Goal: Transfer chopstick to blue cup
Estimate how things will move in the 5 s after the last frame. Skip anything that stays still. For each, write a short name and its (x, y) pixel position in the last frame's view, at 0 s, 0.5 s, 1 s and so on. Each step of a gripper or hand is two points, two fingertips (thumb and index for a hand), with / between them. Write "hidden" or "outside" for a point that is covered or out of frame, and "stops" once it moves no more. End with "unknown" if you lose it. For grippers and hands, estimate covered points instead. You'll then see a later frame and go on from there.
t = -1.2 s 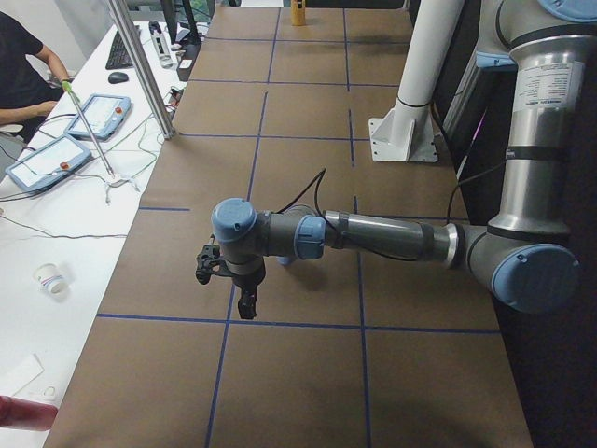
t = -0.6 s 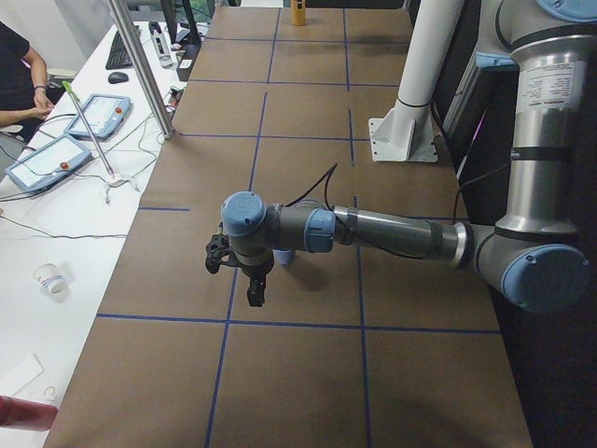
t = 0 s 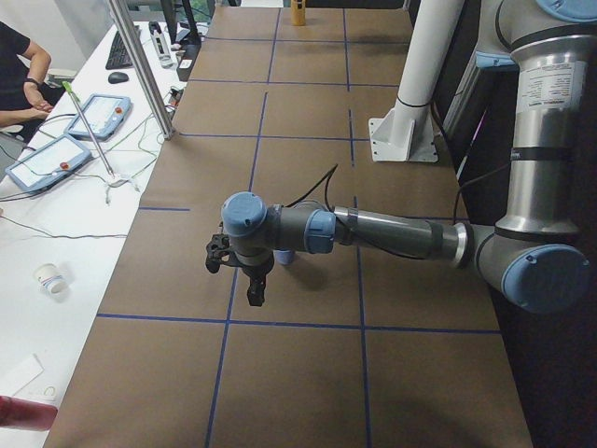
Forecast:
blue cup: (285, 249) (286, 249) (287, 249) (287, 249) (283, 242) (288, 197) (297, 136) (301, 131) (305, 127) stops
hand on the right: (40, 105)/(48, 110) (36, 103)/(43, 111) (33, 102)/(38, 112) stops
robot's left gripper: (261, 300)/(266, 268) (263, 294)/(268, 262) (275, 272)/(279, 244) (284, 266)/(287, 242) (285, 261)/(287, 247) (277, 198)/(277, 196) (302, 133)/(302, 132) (305, 123)/(305, 122) (308, 126)/(308, 125) (308, 128)/(307, 124) (304, 128)/(302, 113)

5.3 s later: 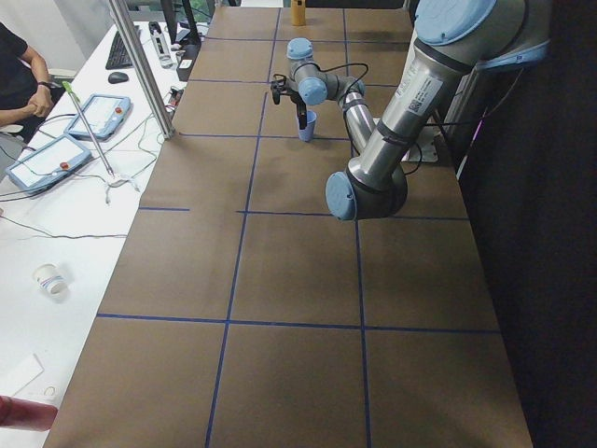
pink chopstick: (298, 4) (298, 4) (298, 4) (298, 4) (298, 4) (298, 4) (298, 4) (291, 8) (284, 14) (279, 17) hidden
robot's right gripper: (300, 5)/outside outside outside outside outside outside outside outside outside (267, 7)/(267, 7) (272, 42)/(272, 43)

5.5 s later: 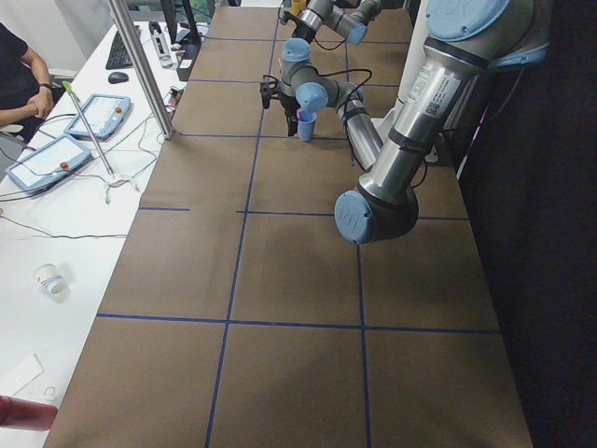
robot's left gripper: (291, 136)/(288, 116) (291, 136)/(288, 116) (292, 135)/(289, 116) (292, 136)/(289, 116) (289, 155)/(290, 135) (277, 196)/(285, 175) (263, 248)/(277, 224) (264, 294)/(278, 264) (267, 306)/(278, 274) (270, 305)/(275, 273) (274, 306)/(276, 273)
robot's right gripper: (281, 74)/(281, 74) (286, 84)/(286, 84) (293, 90)/(293, 90) (294, 90)/(293, 87) (300, 71)/(297, 66) (291, 37)/(286, 30) (295, 13)/(289, 6) (300, 0)/outside outside outside (302, 5)/outside

